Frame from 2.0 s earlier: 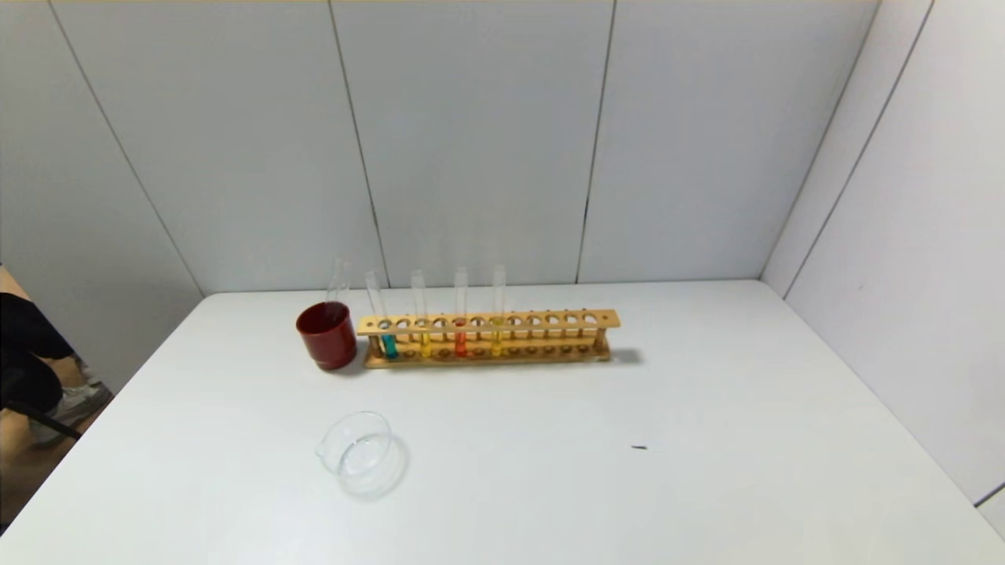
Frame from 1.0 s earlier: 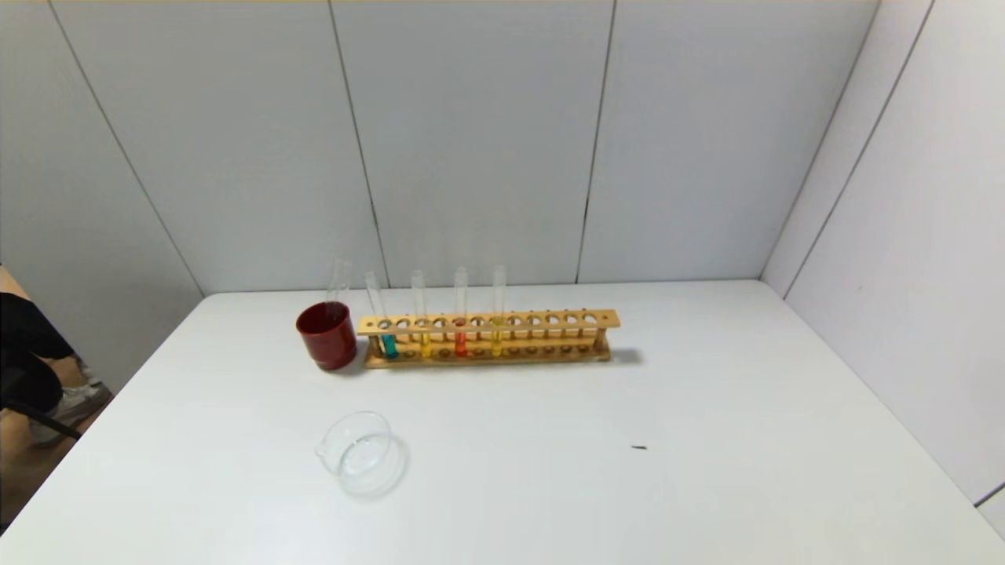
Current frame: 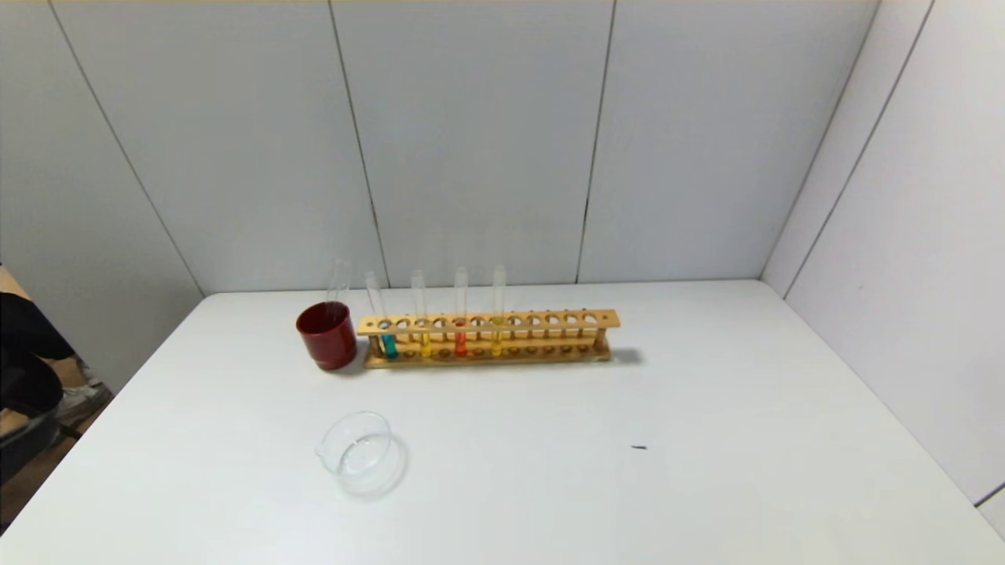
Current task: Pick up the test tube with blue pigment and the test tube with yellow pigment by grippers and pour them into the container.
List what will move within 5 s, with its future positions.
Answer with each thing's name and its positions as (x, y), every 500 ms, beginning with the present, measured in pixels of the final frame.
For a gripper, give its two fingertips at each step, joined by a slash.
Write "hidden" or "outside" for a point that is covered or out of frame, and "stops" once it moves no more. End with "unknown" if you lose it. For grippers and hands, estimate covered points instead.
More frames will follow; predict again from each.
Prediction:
test tube with blue pigment: (382, 315) (382, 315) (382, 315) (382, 315) (382, 315) (382, 315) (380, 310) (359, 267) (312, 209) (230, 301) (213, 345)
robot's left gripper: outside/(25, 419) (198, 276)/(273, 289) (315, 295)/(376, 307) (341, 291)/(398, 299) (348, 288)/(405, 295) (371, 289)/(398, 292) (378, 290)/(387, 291) (365, 244)/(375, 244) (310, 161)/(322, 161) (231, 258)/(245, 264) (190, 315)/(203, 326)

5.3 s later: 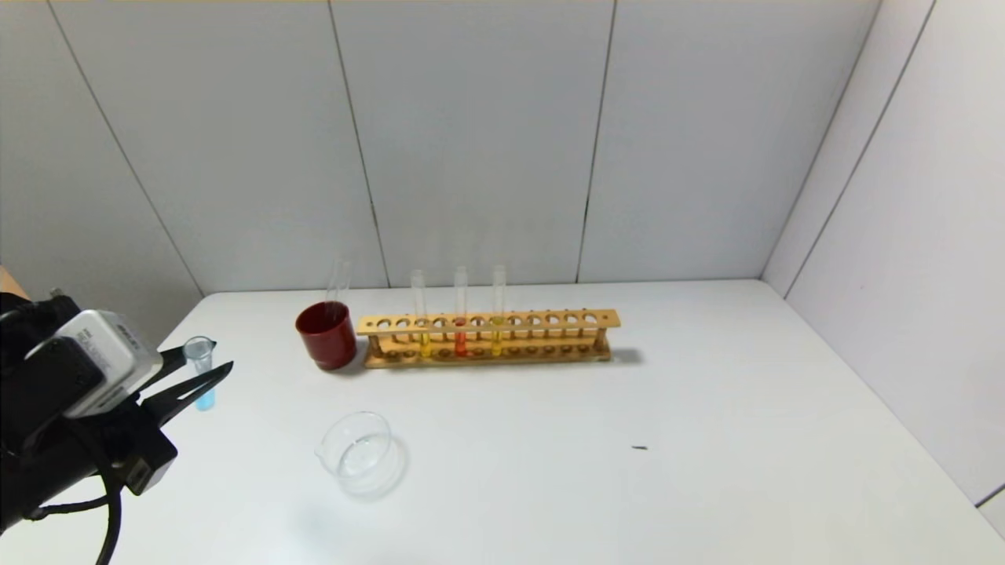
test tube with blue pigment: (203, 374) (241, 388) (254, 394) (268, 383) (282, 373) (296, 364) (297, 370) (296, 372) (295, 369) (308, 367) (315, 367)
robot's left gripper: (205, 342)/(217, 355) (247, 371)/(254, 385) (260, 384)/(265, 397) (262, 383)/(265, 397) (292, 346)/(295, 358) (312, 355)/(314, 367) (313, 365)/(314, 377) (315, 372)/(315, 384) (312, 370)/(311, 381) (326, 368)/(324, 378) (331, 370)/(329, 380)

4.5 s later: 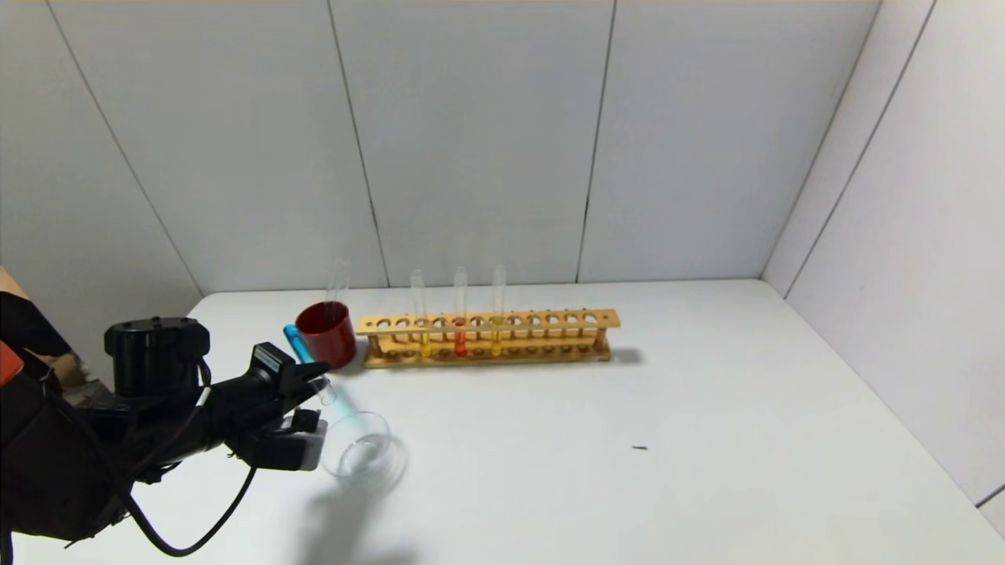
test tube with blue pigment: (309, 367) (315, 367) (318, 361) (321, 354) (322, 350) (323, 345) (324, 341) (320, 336) (290, 317) (287, 296) (291, 278)
robot's left gripper: (327, 367)/(324, 377) (332, 370)/(329, 380) (334, 366)/(331, 375) (337, 360)/(333, 369) (339, 363)/(335, 371) (339, 361)/(335, 368) (338, 353)/(333, 360) (336, 348)/(331, 355) (310, 316)/(309, 326) (245, 220)/(258, 226) (278, 225)/(290, 225)

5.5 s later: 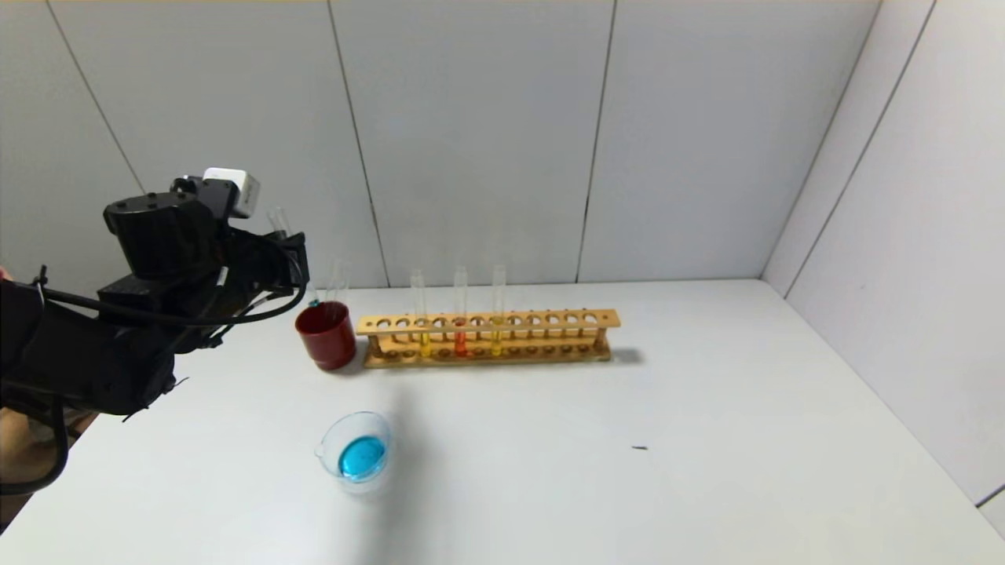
test tube with blue pigment: (295, 261) (307, 285) (317, 308) (312, 320) (308, 330) hidden hidden hidden hidden hidden (308, 330)
test tube with yellow pigment: (422, 314) (422, 314) (422, 314) (422, 314) (422, 314) (422, 314) (422, 314) (422, 314) (422, 312) (421, 310) (403, 259)
robot's left gripper: (284, 231)/(295, 231) (297, 255)/(308, 255) (300, 271)/(312, 271) (282, 271)/(331, 273) (282, 243)/(350, 251) (335, 284)/(405, 313) (362, 280)/(427, 304) (378, 269)/(438, 283) (398, 275)/(433, 283) (418, 278)/(427, 280) (404, 229)/(415, 231)

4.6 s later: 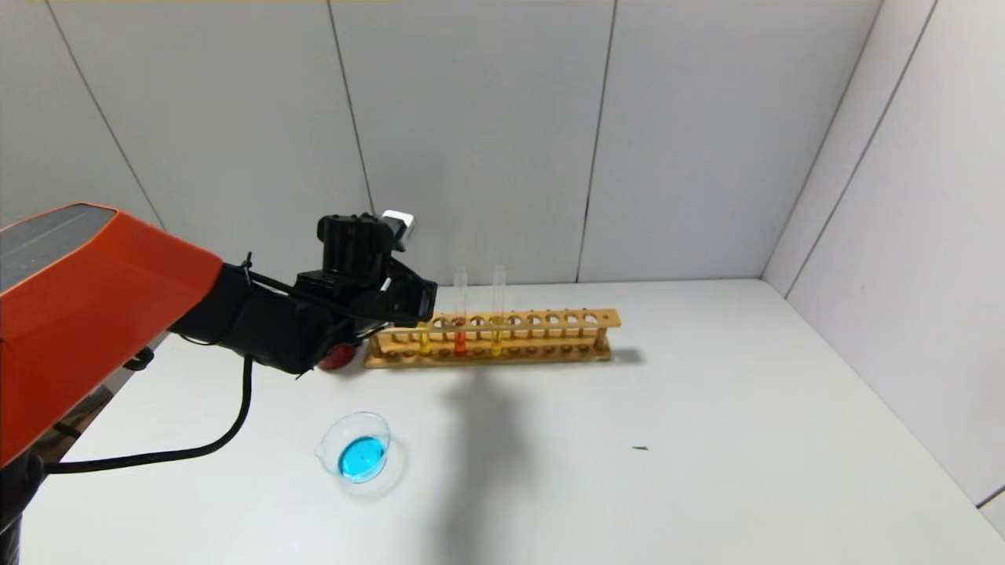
test tube with yellow pigment: (421, 309) (398, 249) (349, 226) (251, 268) (279, 287) (303, 296) (317, 303) (312, 312) (317, 319) (324, 326) (325, 332)
robot's left gripper: (419, 275)/(428, 277) (397, 211)/(408, 213) (353, 200)/(365, 205) (252, 231)/(265, 239) (280, 257)/(290, 267) (311, 274)/(320, 285) (328, 290)/(335, 301) (328, 307)/(332, 318) (329, 323)/(332, 334) (336, 330)/(338, 340) (342, 342)/(343, 353)

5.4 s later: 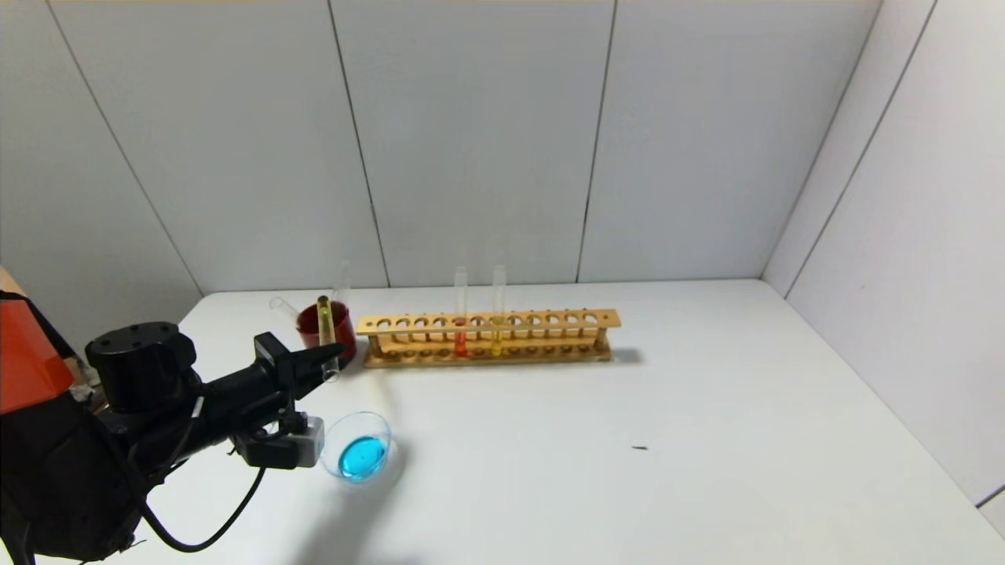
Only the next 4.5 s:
test tube with yellow pigment: (327, 337) (329, 342) (330, 342) (333, 342) (336, 340) (337, 338) (345, 333) (360, 324) (352, 317) (348, 323)
robot's left gripper: (342, 348)/(343, 358) (344, 351)/(344, 360) (348, 360)/(347, 369) (348, 358)/(346, 366) (354, 357)/(352, 365) (352, 355)/(350, 363) (352, 354)/(349, 360) (375, 352)/(371, 356) (366, 347)/(362, 350) (361, 358)/(356, 361)

